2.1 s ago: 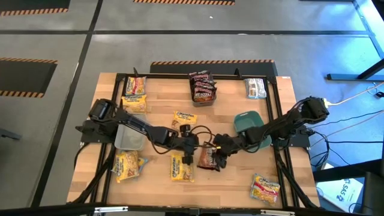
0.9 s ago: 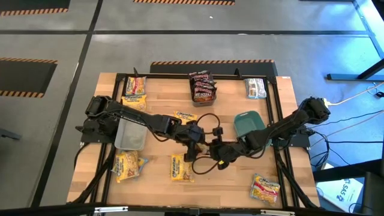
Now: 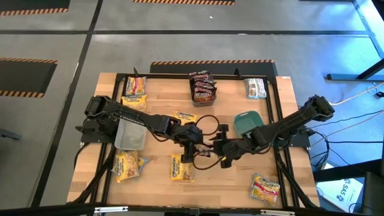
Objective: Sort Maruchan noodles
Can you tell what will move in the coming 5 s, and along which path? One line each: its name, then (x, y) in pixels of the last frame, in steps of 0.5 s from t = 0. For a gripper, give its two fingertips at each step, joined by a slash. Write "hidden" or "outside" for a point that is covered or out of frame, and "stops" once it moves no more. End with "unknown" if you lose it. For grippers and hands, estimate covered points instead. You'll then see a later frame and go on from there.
dark red noodle packet: (203, 152) (202, 153) (204, 148) (203, 147) (202, 146) (200, 146) (201, 125) (201, 105) (202, 94) stops
robot's left gripper: (199, 145)/(199, 151) (197, 147)/(196, 154) (202, 144)/(203, 150) (203, 142)/(204, 149) (203, 141)/(204, 149) (191, 135)/(192, 144) (187, 136)/(188, 145) (183, 136)/(184, 144) (185, 128)/(186, 137) stops
robot's right gripper: (210, 150)/(209, 141) (215, 157)/(214, 145) (209, 150)/(210, 139) (203, 151)/(204, 141) (204, 150)/(204, 144) (202, 144)/(202, 144) (203, 139)/(203, 138) (203, 107)/(203, 107) (205, 86)/(205, 86) (207, 91)/(207, 91) (205, 95)/(205, 93)

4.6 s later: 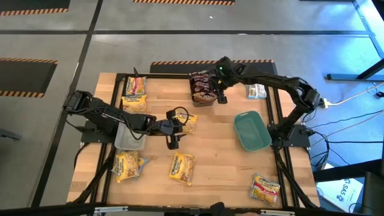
robot's left gripper: (186, 126)/(187, 134) (186, 126)/(187, 134) (186, 126)/(187, 134) (188, 124)/(189, 132) (188, 123)/(189, 131) (188, 122)/(190, 132) (187, 131)/(188, 142) (179, 123)/(183, 132) (169, 111)/(176, 116) (171, 112)/(177, 116) (175, 122)/(181, 127)
robot's right gripper: (207, 92)/(207, 92) (204, 96)/(204, 92) (203, 96)/(203, 88) (200, 93)/(200, 91) (198, 94)/(198, 94) (206, 106)/(206, 99) (203, 140)/(202, 130) (199, 138)/(199, 129) (194, 135)/(195, 127) (193, 131)/(195, 123) (196, 128)/(199, 120)

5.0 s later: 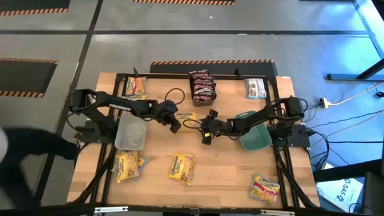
yellow Maruchan noodle packet: (185, 122) (186, 123) (186, 124) (187, 126) (187, 126) (189, 127) (189, 128) (189, 128) stops
robot's left gripper: (175, 122)/(181, 127) (182, 126)/(187, 132) (178, 112)/(183, 117) (181, 121)/(185, 126) (182, 123)/(186, 127) (183, 119)/(187, 123) (180, 112)/(185, 118) (182, 117)/(186, 122) (182, 119)/(186, 124) (185, 127)/(188, 130) (186, 128)/(188, 130)
robot's right gripper: (196, 128)/(199, 120) (195, 131)/(197, 122) (192, 132)/(194, 124) (193, 133)/(194, 125) (193, 133)/(195, 125) (194, 135)/(195, 127) (191, 133)/(194, 125) (192, 135)/(195, 127) stops

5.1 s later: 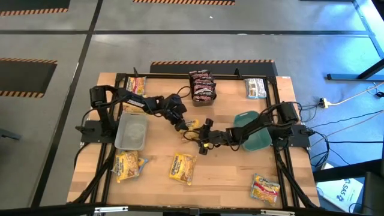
yellow Maruchan noodle packet: (190, 131) (191, 130) (191, 129) (195, 126) (195, 122) (196, 123) (196, 124) (197, 127) stops
robot's left gripper: (187, 128)/(188, 130) (188, 129)/(189, 131) (190, 126)/(190, 130) (180, 118)/(180, 123) (182, 111)/(184, 118) (185, 107)/(189, 113) (185, 107)/(189, 114) (186, 114)/(191, 121) (189, 123)/(192, 130) (190, 129)/(192, 138) (183, 124)/(187, 134)
robot's right gripper: (191, 137)/(193, 129) (195, 138)/(198, 129) (200, 148)/(201, 139) (200, 144)/(202, 134) (201, 134)/(204, 125) (195, 132)/(199, 124) (198, 142)/(199, 134) (198, 142)/(199, 134) (198, 143)/(199, 135) (202, 127)/(205, 119) (203, 127)/(206, 120)

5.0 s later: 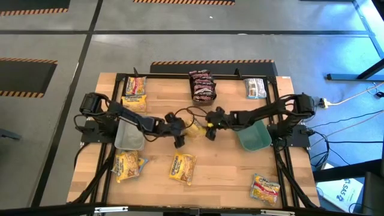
robot's left gripper: (183, 124)/(187, 134) (183, 127)/(186, 137) (183, 126)/(186, 136) (182, 129)/(185, 139) (187, 125)/(190, 135) (186, 126)/(189, 136) (186, 126)/(189, 136) (187, 126)/(191, 136) (188, 127)/(191, 137) (187, 130)/(189, 141) (186, 131)/(187, 142)
robot's right gripper: (203, 127)/(206, 120) (201, 134)/(204, 127) (200, 134)/(204, 127) (202, 133)/(205, 126) (202, 132)/(206, 126) (204, 132)/(208, 125) (198, 133)/(202, 127) (196, 136)/(199, 129) (195, 133)/(197, 128) stops

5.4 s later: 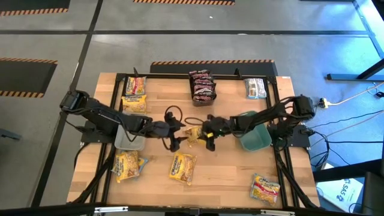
robot's left gripper: (186, 126)/(188, 138) (188, 130)/(191, 140) (189, 132)/(190, 138) (189, 133)/(190, 137) (194, 132)/(194, 136) (195, 131)/(195, 135) (194, 131)/(194, 136) (194, 131)/(194, 136) (194, 130)/(194, 135) (193, 131)/(194, 136) (189, 127)/(190, 135)
robot's right gripper: (197, 138)/(197, 133) (193, 137)/(193, 132) (192, 139)/(192, 133) (205, 139)/(206, 128) (205, 144)/(205, 133) (200, 139)/(202, 128) (210, 137)/(211, 125) (201, 137)/(202, 125) (196, 141)/(197, 130) (194, 137)/(194, 130) (201, 132)/(202, 127)

